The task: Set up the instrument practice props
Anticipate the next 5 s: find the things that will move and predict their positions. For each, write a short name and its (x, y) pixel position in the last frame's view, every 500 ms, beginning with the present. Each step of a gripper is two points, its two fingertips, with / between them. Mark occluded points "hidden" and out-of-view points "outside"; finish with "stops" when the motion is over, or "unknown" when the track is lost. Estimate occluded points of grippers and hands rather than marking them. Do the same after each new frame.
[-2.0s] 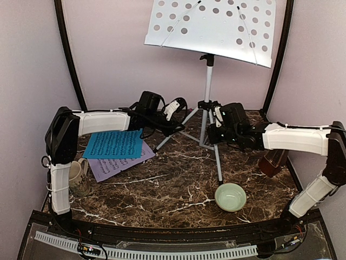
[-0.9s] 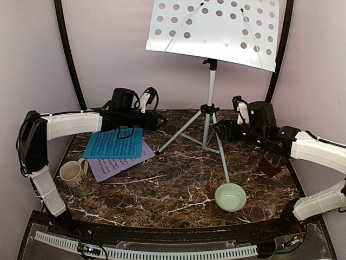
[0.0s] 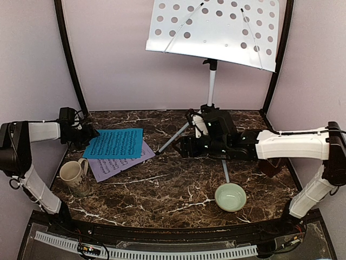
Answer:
blue sheet music: (115, 144) (115, 144) (117, 146) (125, 159) (127, 165) (128, 166) (136, 161) (151, 149) (170, 144) (177, 152) (178, 153)
purple sheet music: (118, 157) (118, 157) (119, 160) (125, 174) (128, 181) (131, 183) (133, 183) stops
robot's left gripper: (89, 143)/(99, 134) (100, 135)/(111, 130) (115, 140)/(127, 139) (125, 156)/(134, 157) (128, 160)/(136, 161) (130, 161)/(138, 162) (123, 158)/(136, 159) (119, 125)/(132, 127) (121, 115)/(126, 122) (123, 119)/(124, 129) (124, 119)/(124, 131)
robot's right gripper: (173, 145)/(188, 141) (150, 142)/(164, 140) (150, 149)/(163, 148) (158, 157)/(169, 156) (160, 165)/(169, 166) (153, 163)/(160, 166) (160, 161)/(160, 161) (163, 144)/(163, 144) (195, 147)/(195, 147) (208, 158)/(208, 158) (212, 153)/(212, 153)

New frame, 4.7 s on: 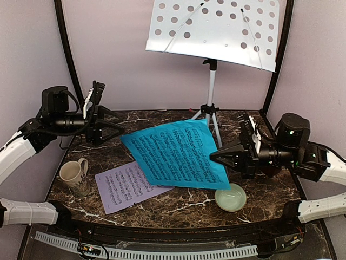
blue sheet music: (177, 155) (178, 152) (180, 150) (181, 144) (178, 134) (168, 130) (164, 144) (164, 159) (164, 163) (166, 166) (173, 148)
robot's left gripper: (123, 119)/(124, 130) (125, 120)/(124, 133) (127, 121)/(129, 136) (129, 132)/(132, 146) (128, 128)/(127, 131) (121, 118)/(121, 118) (128, 129)/(128, 129) (142, 145)/(142, 145) (145, 153)/(144, 154) (145, 158)/(145, 159) (143, 134)/(143, 143)
robot's right gripper: (211, 157)/(211, 157) (212, 152)/(212, 152) (213, 152)/(213, 152) (222, 146)/(222, 146) (229, 141)/(229, 141) (226, 147)/(232, 131) (212, 128)/(228, 115) (172, 161)/(184, 135) (177, 161)/(183, 133) (176, 163)/(178, 147) (174, 156)/(174, 156)

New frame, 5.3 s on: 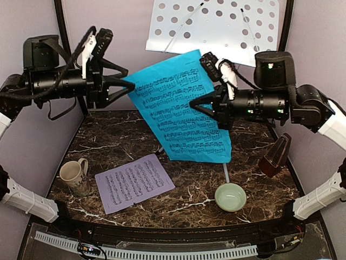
blue sheet music: (183, 107) (226, 53) (250, 31) (248, 27) (241, 26) (235, 25) (224, 20) (222, 18) (220, 17) (212, 16) (199, 15)
robot's left gripper: (128, 73)/(135, 86) (148, 11)/(161, 16) (166, 16)/(180, 23) (177, 20)/(187, 25) (182, 23)/(183, 24) (184, 21)/(185, 22) (183, 23)/(184, 23) (181, 22)/(182, 22) (178, 22)/(179, 22) (180, 22)/(181, 23) (182, 23)/(183, 23)
robot's right gripper: (190, 104)/(190, 104) (239, 35)/(239, 35) (271, 15)/(271, 15) (265, 13)/(265, 13) (259, 13)/(259, 13) (254, 14)/(254, 14) (241, 7)/(241, 7) (237, 6)/(237, 6) (243, 5)/(243, 5) (231, 5)/(231, 5) outside

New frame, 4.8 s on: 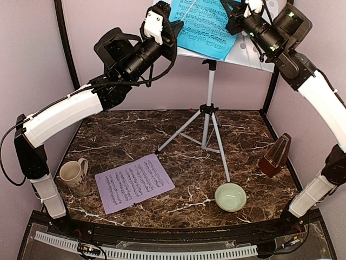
blue sheet music: (203, 15) (195, 15) (191, 16) (190, 17) (189, 18) (187, 18) (184, 18) (182, 18) stops
purple sheet music: (134, 183) (134, 183) (134, 183) (134, 183) (133, 184) (133, 184) (133, 184) (132, 186) (130, 190) stops
robot's left gripper: (182, 23)/(183, 23) (183, 23)/(184, 24) (183, 23)/(184, 24) (182, 24)/(183, 24) (181, 23)/(182, 24) (181, 24)/(182, 24) (182, 24)/(183, 24) (181, 23)/(183, 25) (168, 8)/(190, 21) (142, 7)/(171, 19) (123, 59)/(141, 70)
robot's right gripper: outside (208, 1)/(208, 1) (200, 4)/outside (207, 5)/outside (219, 14)/(232, 10) (219, 13)/(224, 12) (213, 12)/(217, 11) (207, 13)/(219, 8) (206, 14)/(221, 7) (210, 11)/(232, 2) (234, 24)/(250, 13)

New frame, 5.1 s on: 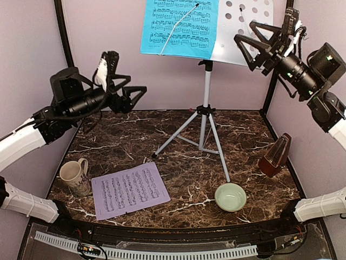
white music stand: (208, 79) (208, 79) (208, 79) (208, 79) (207, 78) (201, 76) (185, 73) (173, 77) (170, 79) stops
blue sheet music: (180, 18) (180, 18) (180, 18) (180, 18) (180, 18) (173, 15) (155, 13) (142, 17) (138, 18) stops
robot's left gripper: (132, 79)/(147, 90) (166, 131)/(174, 142) (177, 124)/(184, 133) (182, 123)/(186, 129) (184, 126)/(186, 129) (181, 124)/(182, 126) (163, 121)/(165, 123) (155, 123)/(156, 126) (151, 122)/(155, 128) (135, 118)/(147, 126) (131, 149)/(142, 152)
robot's right gripper: (235, 37)/(249, 25) (226, 112)/(234, 99) (222, 141)/(233, 135) (218, 152)/(229, 148) (216, 157)/(224, 154) (214, 156)/(216, 155) (196, 153)/(198, 152) (185, 158)/(187, 157) (183, 161)/(185, 160) (177, 155)/(189, 149) (168, 160)/(181, 153)

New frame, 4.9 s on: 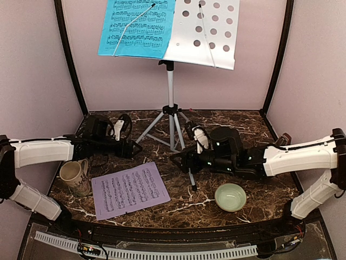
purple sheet music: (130, 191) (131, 190) (134, 190) (134, 191) (134, 191) (134, 191) (133, 191) (138, 187) (158, 178) (168, 166) (178, 153)
robot's left gripper: (130, 146)/(142, 149) (137, 166)/(148, 169) (158, 177)/(165, 182) (147, 154)/(158, 159) (134, 166)/(146, 168) (132, 170)/(144, 172) (133, 172)/(144, 173) (129, 154)/(143, 156) (122, 141)/(134, 146) (122, 143)/(131, 152) (131, 144)/(136, 155)
robot's right gripper: (171, 158)/(183, 151) (163, 165)/(175, 159) (172, 172)/(183, 167) (172, 184)/(183, 182) (164, 192)/(175, 194) (165, 187)/(173, 192) (164, 183)/(167, 185) (165, 174)/(165, 174) (178, 169)/(178, 169) (195, 158)/(195, 158) (218, 140)/(218, 140)

